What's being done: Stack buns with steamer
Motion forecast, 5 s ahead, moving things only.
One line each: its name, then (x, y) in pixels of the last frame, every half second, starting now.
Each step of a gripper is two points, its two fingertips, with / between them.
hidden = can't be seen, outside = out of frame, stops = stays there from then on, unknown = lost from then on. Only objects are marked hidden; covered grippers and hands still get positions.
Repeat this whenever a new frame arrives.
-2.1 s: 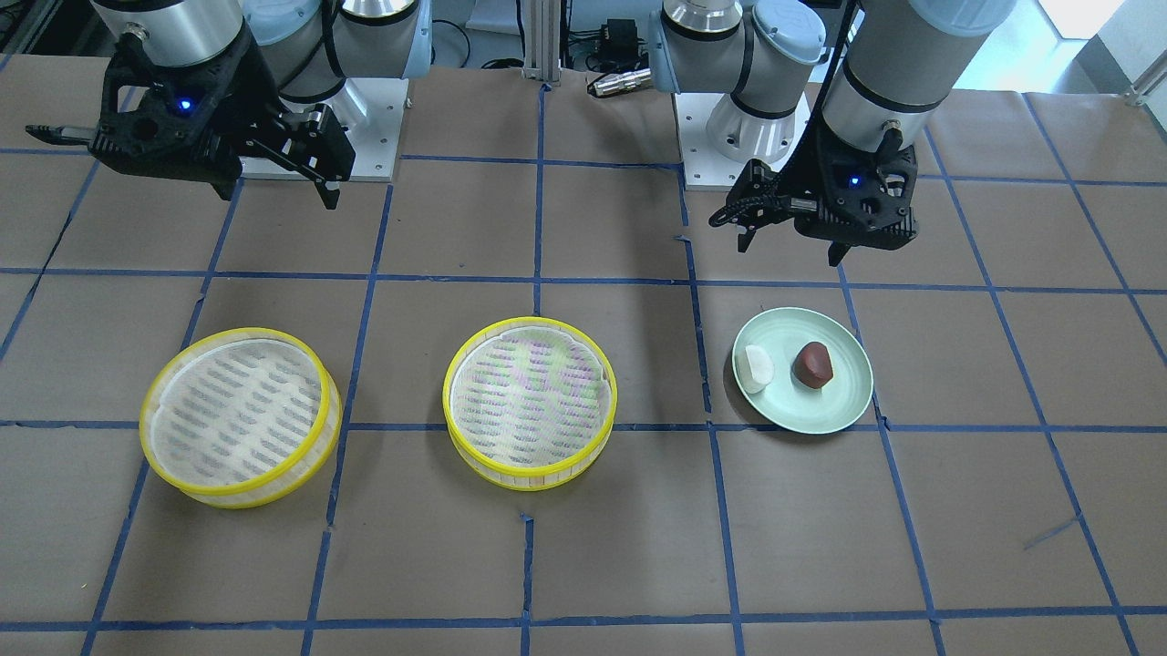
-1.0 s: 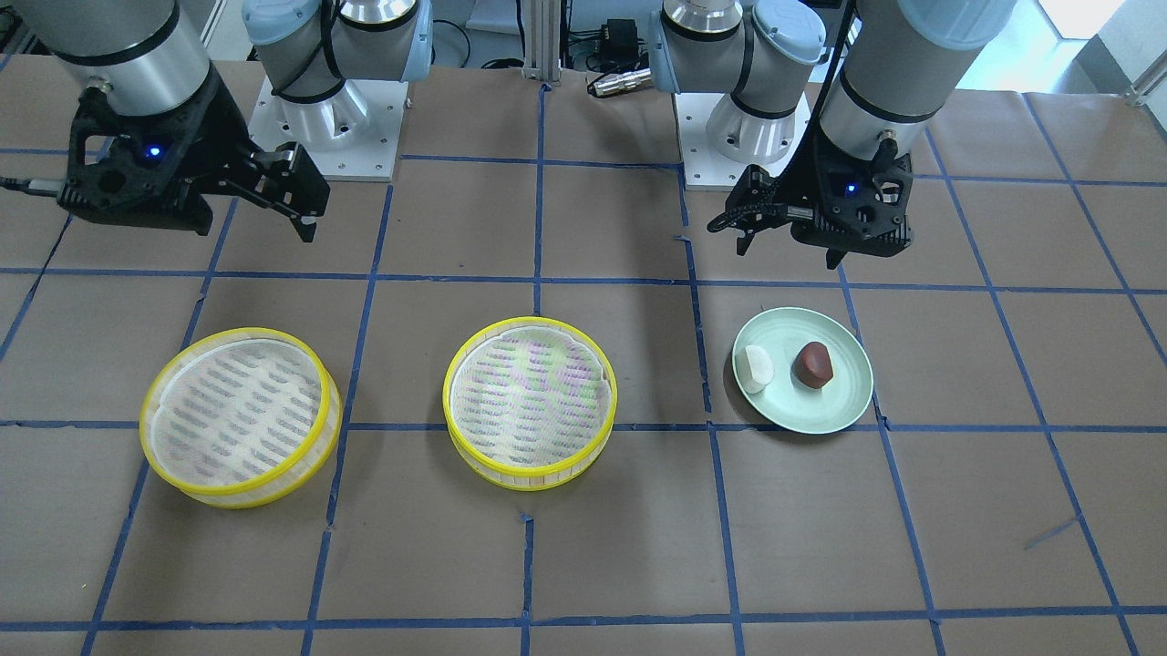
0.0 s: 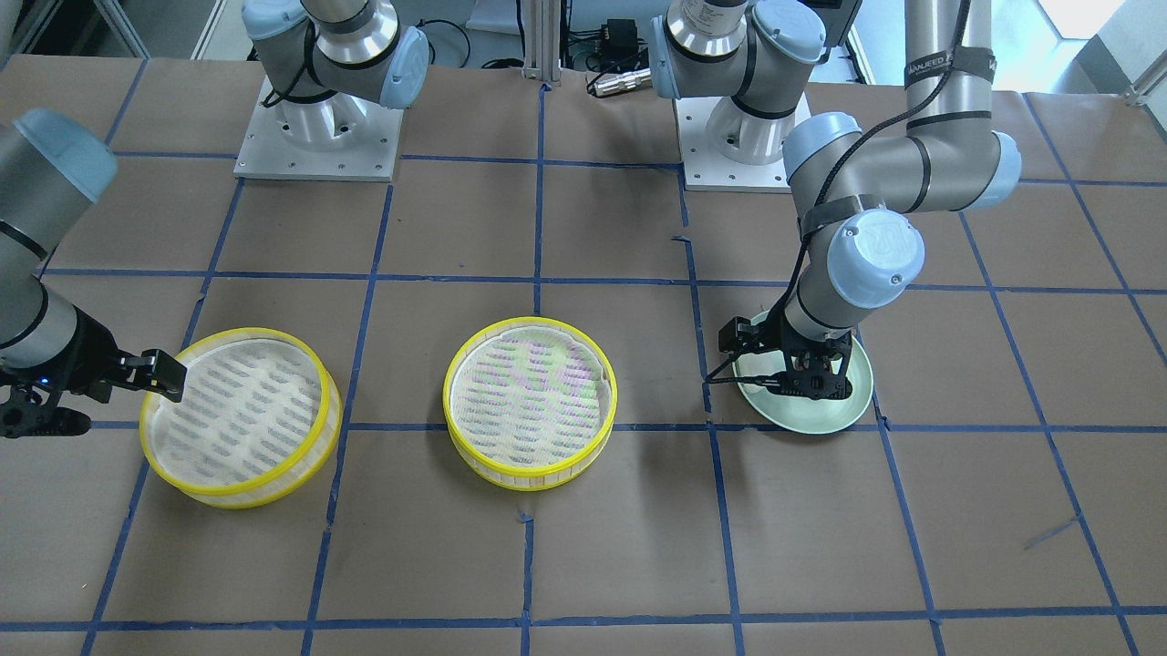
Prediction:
yellow-rimmed steamer tray: (241, 417) (238, 414) (235, 409) (224, 394) (214, 378) (208, 366) (218, 365) (257, 370) (361, 384) (459, 385) (537, 381)
white bun: (755, 366) (755, 366) (753, 367) (707, 372) (662, 378) (609, 387) (538, 405) (490, 417) (496, 415) hidden hidden
robot's left gripper: (799, 360)/(736, 356) (788, 356)/(730, 352) (771, 353)/(735, 351) (763, 363)/(759, 363) (696, 360)/(692, 360) (587, 376)/(584, 376) (566, 382)/(560, 382) (603, 377)/(540, 378) (739, 381)/(672, 378) (835, 355)/(772, 347) (840, 348)/(785, 341)
robot's right gripper: (178, 394)/(110, 395) (171, 403)/(129, 404) (153, 407)/(147, 407) (134, 397)/(128, 397) (112, 361)/(106, 361) (115, 361)/(108, 361) (118, 361)/(112, 361) (153, 364)/(146, 364) (298, 373)/(292, 373) (432, 366)/(427, 365) (450, 362)/(444, 361)

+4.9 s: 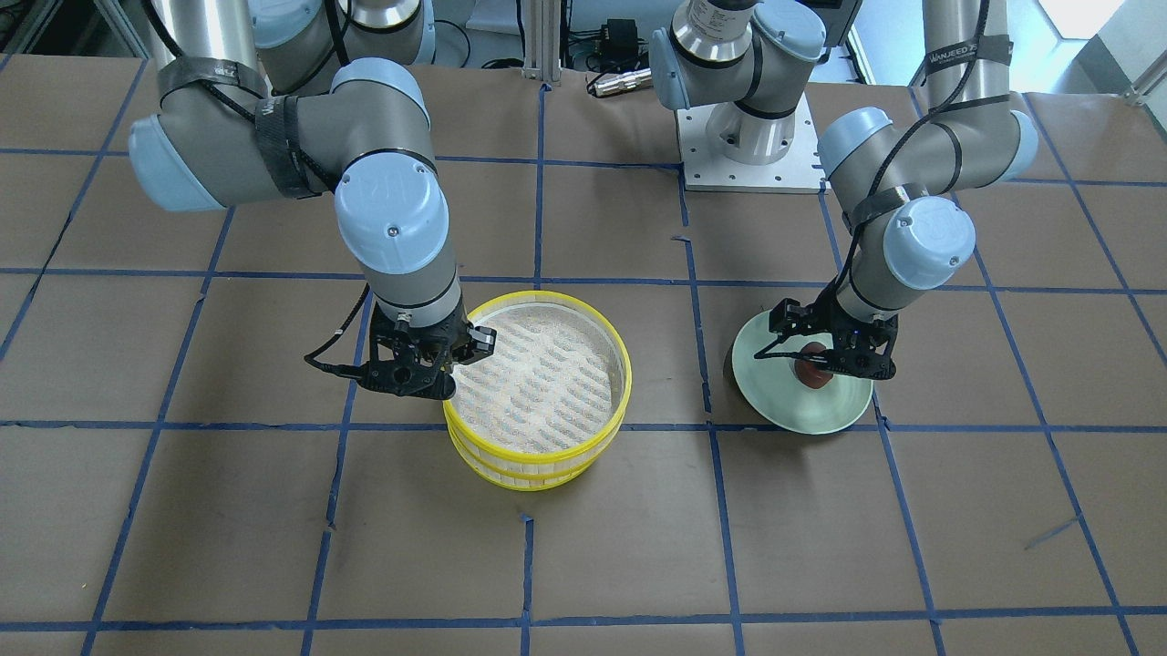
brown bun: (813, 364) (822, 375) (830, 384) (833, 374) (754, 370) (669, 366) (586, 368) (533, 372) (501, 377) (470, 381) (470, 381)
robot's left gripper: (840, 346)/(783, 338) (832, 360)/(794, 355) (834, 376)/(825, 375) (836, 366)/(830, 366) (798, 352)/(793, 351) (689, 345)/(683, 345) (566, 359)/(560, 360) (559, 362)/(534, 364) (590, 358)/(519, 361) (659, 377)/(582, 371) (805, 321)/(721, 312)
robot's right gripper: (450, 362)/(444, 362) (441, 364)/(436, 363) (441, 362)/(435, 362) (443, 361)/(437, 360) (448, 361)/(433, 359) (442, 354)/(371, 346) (361, 251)/(271, 240) (347, 199)/(252, 193) stops

